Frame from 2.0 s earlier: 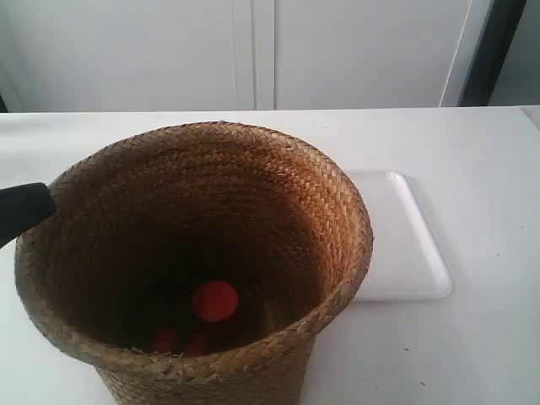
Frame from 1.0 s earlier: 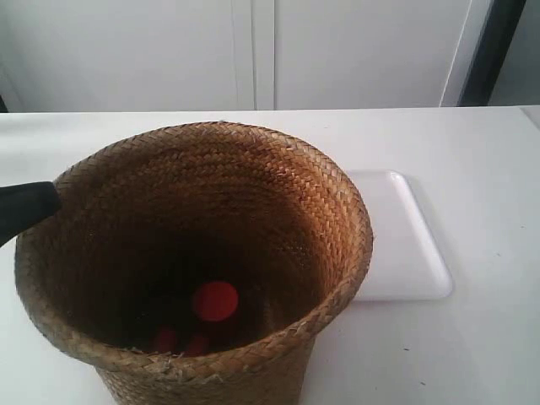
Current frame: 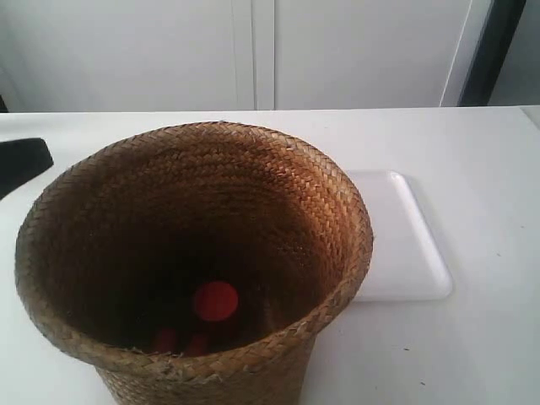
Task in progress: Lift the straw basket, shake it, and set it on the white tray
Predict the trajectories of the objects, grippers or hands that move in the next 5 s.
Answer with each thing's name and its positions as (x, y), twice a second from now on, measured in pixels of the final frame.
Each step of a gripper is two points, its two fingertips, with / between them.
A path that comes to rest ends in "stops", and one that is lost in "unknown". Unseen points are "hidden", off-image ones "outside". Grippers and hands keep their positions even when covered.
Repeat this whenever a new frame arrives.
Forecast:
woven straw basket: (194, 267) (194, 267) (194, 267) (194, 267) (194, 267) (194, 267) (198, 267) (201, 273) (203, 276) stops
pile of red cylinders: (199, 331) (199, 331) (199, 331) (199, 331) (199, 331) (199, 331) (207, 336) (218, 355) (221, 361) stops
left gripper: (47, 152)/(44, 159) (49, 118)/(45, 125) (50, 84)/(47, 91) (51, 51)/(48, 57) outside outside outside (113, 200)/(98, 203) (119, 195)/(105, 200) (126, 190)/(111, 195) (127, 191)/(112, 196)

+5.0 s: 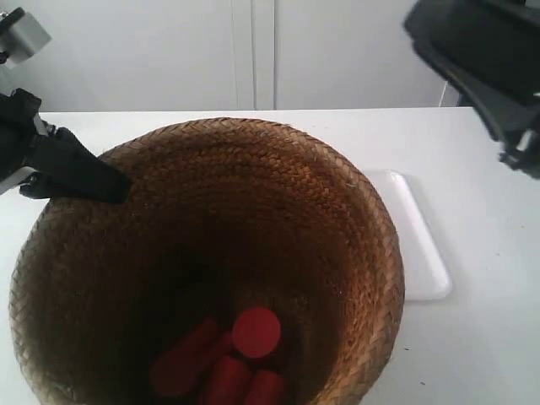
woven straw basket: (207, 277) (209, 278) (218, 278) (228, 265) (225, 203) (237, 164) (239, 165) (234, 190) (228, 208) (221, 228) (215, 249)
pile of red cylinders: (221, 361) (222, 363) (223, 363) (225, 345) (228, 258) (220, 185) (234, 175) (223, 241) (212, 274) (209, 290) (209, 307)
left gripper: (127, 191)/(112, 196) (131, 193)/(116, 198) (134, 191)/(119, 196) (131, 172)/(116, 178) (87, 92)/(73, 101) (24, 7)/(10, 17) outside (62, 46)/(48, 55) (69, 60)/(55, 70) (72, 93)/(58, 102) (73, 128)/(59, 137)
right gripper: (408, 22)/(417, 42) (328, 88)/(328, 100) (328, 132)/(335, 142) (342, 179)/(356, 185) (356, 78)/(369, 85) (392, 0)/(405, 2) outside (375, 44)/(389, 54) (371, 72)/(385, 82) (361, 106)/(375, 115) (349, 138)/(364, 146)

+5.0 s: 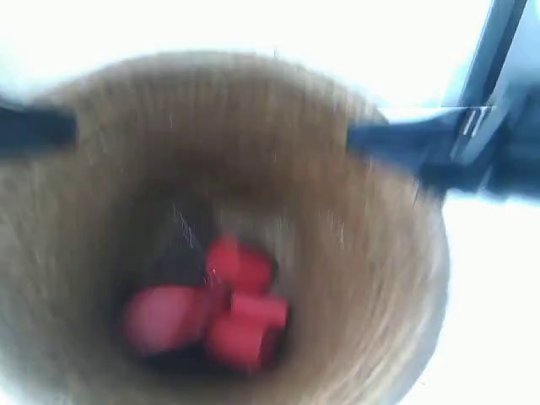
woven straw basket: (215, 249) (236, 179) (229, 188) (270, 170) (326, 139) (368, 137) (391, 154) (413, 162) (435, 164) stops
pile of red cylinders: (209, 307) (184, 216) (214, 139) (263, 136) (314, 150) (345, 192) (361, 225) hidden hidden hidden hidden
left gripper: (73, 128)/(59, 137) outside (30, 42)/(17, 52) (102, 27)/(87, 33) (192, 8)/(176, 10) (268, 41)/(254, 46) (311, 82)/(298, 89) (324, 82)/(315, 89) (322, 66)/(320, 74) (301, 40)/(298, 49) (280, 14)/(276, 23)
right gripper: (349, 138)/(364, 146) (406, 23)/(421, 24) (399, 39)/(414, 49) outside outside (446, 90)/(460, 96) (452, 96)/(466, 102) (464, 98)/(478, 104) (474, 97)/(489, 103) outside outside

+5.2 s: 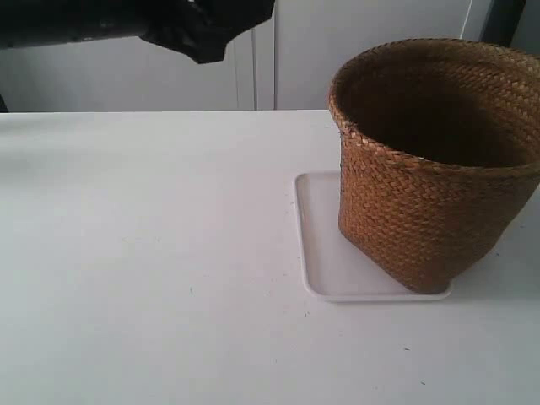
left gripper: (272, 3)/(267, 13) (207, 17)/(208, 46) (126, 119)/(138, 188) (46, 220)/(67, 330) (14, 264)/(22, 368) (29, 271)/(0, 375) (20, 265)/(0, 367) outside outside outside outside

